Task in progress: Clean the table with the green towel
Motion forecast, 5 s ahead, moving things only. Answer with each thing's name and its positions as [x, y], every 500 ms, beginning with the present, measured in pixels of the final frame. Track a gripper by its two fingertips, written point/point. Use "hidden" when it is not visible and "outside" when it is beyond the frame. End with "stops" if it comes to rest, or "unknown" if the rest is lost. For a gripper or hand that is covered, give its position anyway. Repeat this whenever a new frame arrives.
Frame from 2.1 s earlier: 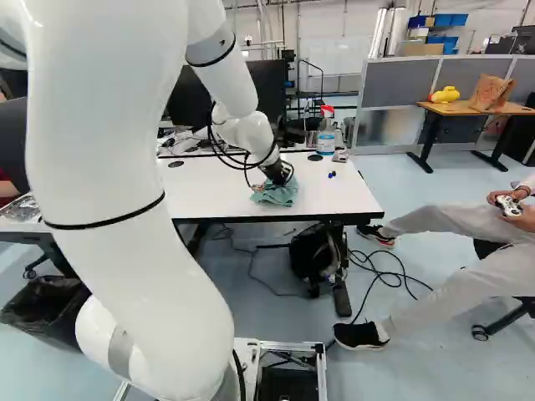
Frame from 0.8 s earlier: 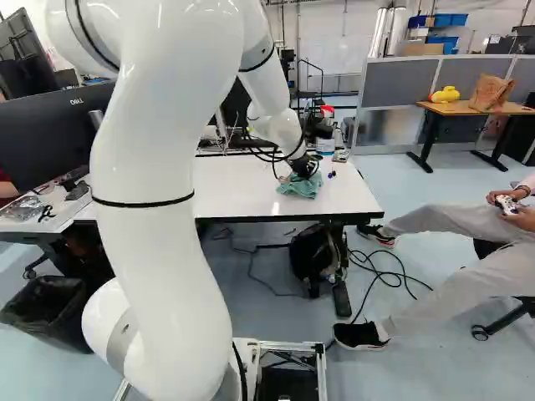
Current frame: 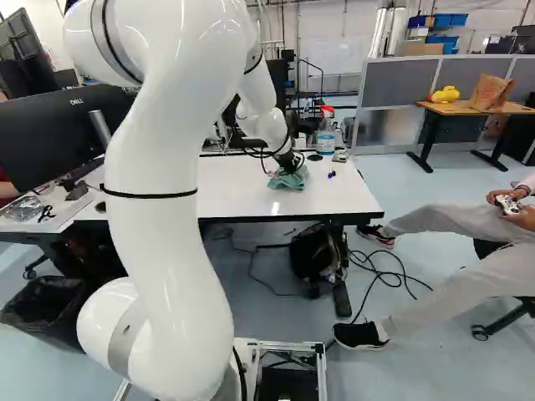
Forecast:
green towel: [288, 177] [282, 182] [278, 187] [283, 190] [293, 190] [297, 185] [296, 181] [293, 180] [283, 178] [271, 180] [261, 185]
robot's right gripper: [295, 174]/[296, 175] [286, 178]/[287, 178] [284, 184]/[285, 184] [290, 188]/[291, 189] [302, 187]/[303, 187] [304, 181]/[305, 181] [301, 178]/[302, 178] [297, 172]/[298, 173] [285, 167]/[286, 167] [273, 169]/[275, 170] [262, 174]/[264, 174]

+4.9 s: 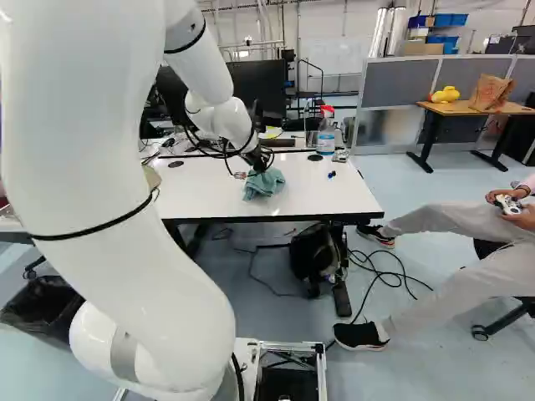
green towel: [263, 184] [253, 189] [247, 191] [246, 191] [248, 183] [251, 172] [254, 165] [258, 160] [261, 156] [262, 155] [262, 160]
robot's right gripper: [266, 173]/[267, 173] [254, 177]/[255, 178] [247, 180]/[248, 181] [247, 180]/[248, 181] [248, 173]/[250, 173] [252, 159]/[254, 159] [257, 154]/[258, 154] [262, 149]/[263, 149] [264, 145]/[265, 145] [263, 143]/[265, 143] [264, 149]/[265, 149]

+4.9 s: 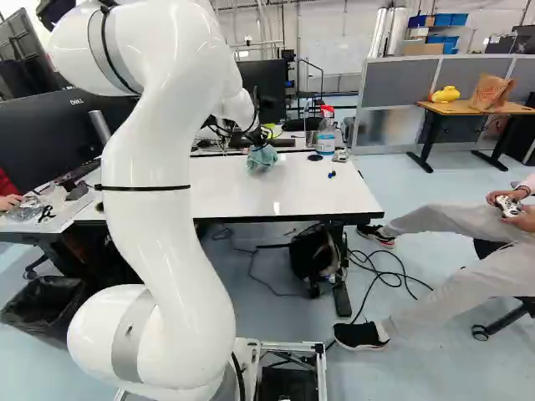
green towel: [262, 159] [262, 164] [261, 167] [260, 168] [259, 170] [260, 171] [266, 169] [271, 165] [268, 164] [262, 166] [259, 170]
robot's right gripper: [264, 148]/[265, 148] [265, 155]/[266, 155] [265, 158]/[266, 158] [264, 161]/[265, 161] [263, 165]/[264, 166] [263, 167]/[264, 167] [271, 164]/[272, 164] [276, 161]/[278, 161] [270, 158]/[271, 158] [263, 161]/[264, 161] [259, 166]/[260, 166]

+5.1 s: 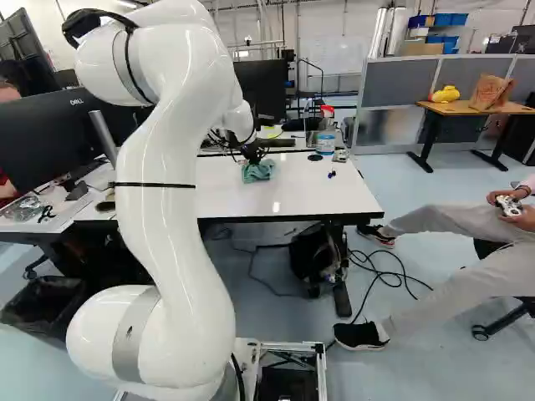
green towel: [258, 170] [264, 170] [270, 169] [273, 167] [271, 165] [265, 167] [263, 170] [264, 173] [263, 173] [257, 175] [254, 178]
robot's right gripper: [259, 167]/[260, 167] [265, 168]/[267, 169] [275, 165]/[276, 166] [277, 161]/[278, 161] [272, 159]/[273, 159] [264, 161]/[265, 162] [262, 166]/[263, 166] [268, 169]/[269, 170] [266, 167]/[268, 167] [258, 165]/[259, 165] [255, 170]/[256, 170]

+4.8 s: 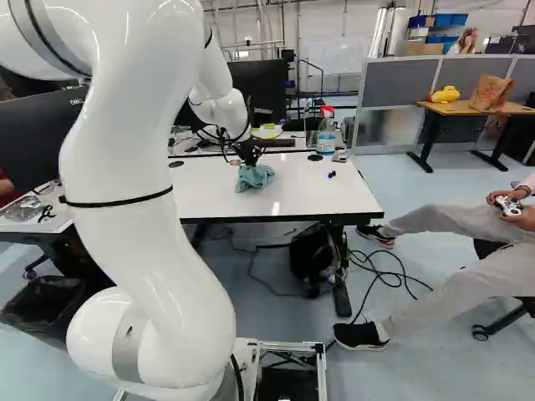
green towel: [254, 177] [253, 180] [255, 176] [258, 166] [260, 163] [261, 161] [262, 164] [262, 168] stops
robot's right gripper: [256, 168]/[257, 168] [255, 170]/[256, 170] [256, 167]/[257, 167] [260, 156]/[261, 156] [262, 152]/[263, 152] [263, 150]/[264, 150] [264, 156]/[265, 156] [264, 163]/[265, 163] [264, 166]/[265, 166] [263, 169]/[264, 169] [272, 167]/[273, 167]

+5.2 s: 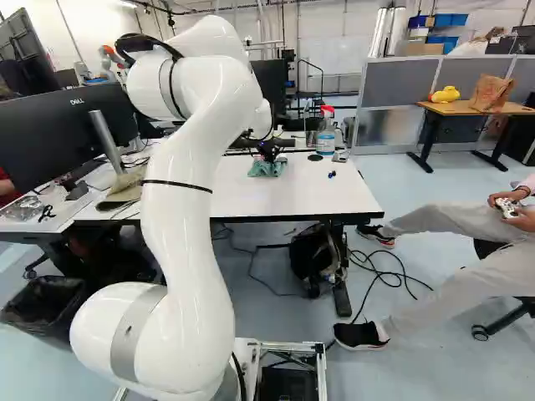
robot's right gripper: [273, 165]/[274, 165] [271, 161]/[272, 161] [264, 163]/[265, 163] [261, 167]/[262, 167] [265, 170]/[266, 171] [274, 168]/[275, 169] [275, 164]/[276, 164] [269, 162]/[270, 162] [261, 164]/[262, 165] [259, 169]/[260, 169] [263, 173]/[265, 173]

